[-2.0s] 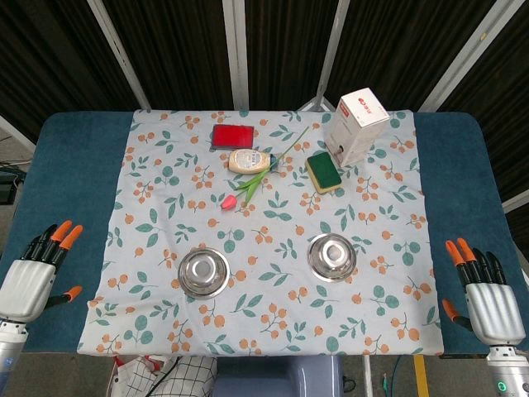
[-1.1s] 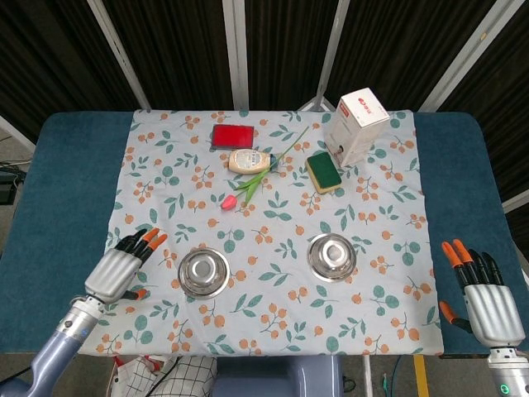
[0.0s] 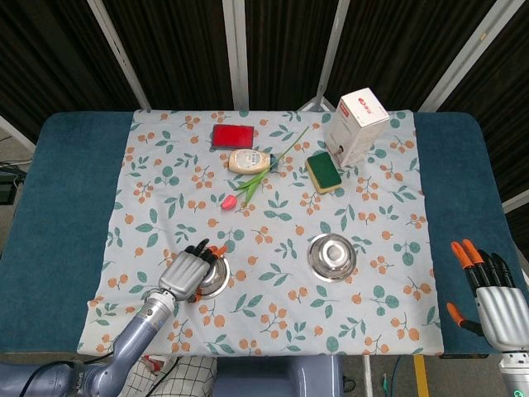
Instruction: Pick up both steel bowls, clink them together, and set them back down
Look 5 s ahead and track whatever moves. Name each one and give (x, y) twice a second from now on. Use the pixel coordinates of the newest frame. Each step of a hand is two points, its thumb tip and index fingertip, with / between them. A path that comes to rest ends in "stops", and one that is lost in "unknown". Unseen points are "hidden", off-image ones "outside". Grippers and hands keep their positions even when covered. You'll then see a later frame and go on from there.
steel bowl: (203, 273) (205, 274) (207, 263) (181, 241) (165, 231) (160, 229) (150, 224) (145, 224) (154, 227) (176, 234) (209, 236)
steel bowl: (331, 257) (331, 257) (331, 257) (331, 257) (331, 257) (331, 257) (331, 257) (330, 256) (329, 255) (334, 239) (343, 222)
left robot hand: (198, 297)/(226, 247) (203, 296)/(222, 255) (205, 286)/(224, 242) (181, 268)/(196, 218) (167, 259)/(178, 206) (161, 258)/(172, 204) (153, 252)/(160, 199) (149, 251)/(156, 198) (157, 255)/(165, 202) (179, 262)/(189, 211) (209, 266)/(220, 214)
right robot hand: (448, 304)/(453, 243) (450, 304)/(455, 243) (443, 304)/(446, 244) (393, 298)/(383, 243) (363, 290)/(345, 239) (348, 281)/(329, 235) (339, 278)/(317, 232) (335, 278)/(314, 232) (335, 277)/(316, 230) (336, 263)/(327, 210) (337, 247)/(342, 191)

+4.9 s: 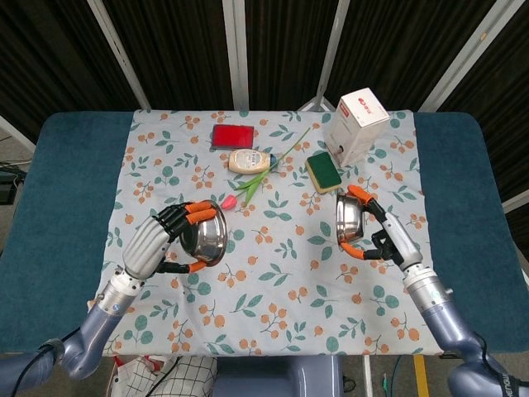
steel bowl: (204, 234) (226, 242) (237, 249) (247, 258) (250, 263) (237, 261) (243, 261) (249, 262) (246, 261) (221, 257) (197, 257)
steel bowl: (349, 219) (319, 236) (291, 252) (275, 265) (272, 267) (283, 254) (278, 260) (273, 267) (280, 263) (322, 234) (349, 233)
left robot hand: (205, 264)/(216, 213) (225, 273)/(237, 222) (236, 279)/(247, 229) (245, 286)/(257, 237) (247, 290)/(259, 242) (236, 291)/(247, 245) (242, 290)/(253, 243) (246, 290)/(258, 242) (244, 291)/(256, 242) (220, 287)/(232, 236) (197, 286)/(211, 235)
right robot hand: (342, 244)/(349, 188) (315, 260)/(314, 206) (287, 276)/(284, 221) (270, 292)/(267, 234) (269, 295)/(268, 236) (286, 280)/(290, 226) (279, 289)/(280, 231) (270, 297)/(268, 237) (277, 290)/(273, 231) (322, 261)/(316, 202) (348, 257)/(336, 209)

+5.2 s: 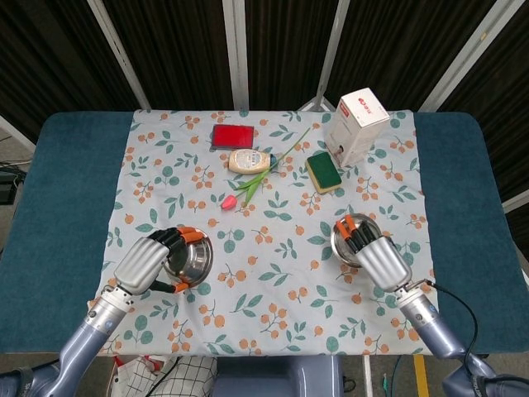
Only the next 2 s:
steel bowl: (188, 258) (176, 263) (179, 265) (188, 265) (190, 265)
steel bowl: (356, 241) (346, 266) (335, 267) stops
left robot hand: (188, 285)/(203, 236) (177, 287)/(193, 242) (180, 287)/(198, 233) (187, 292)/(206, 236) (151, 298)/(169, 243)
right robot hand: (353, 261)/(337, 222) (348, 286)/(328, 248) (350, 293)/(330, 251) (348, 300)/(328, 252) (400, 305)/(395, 250)

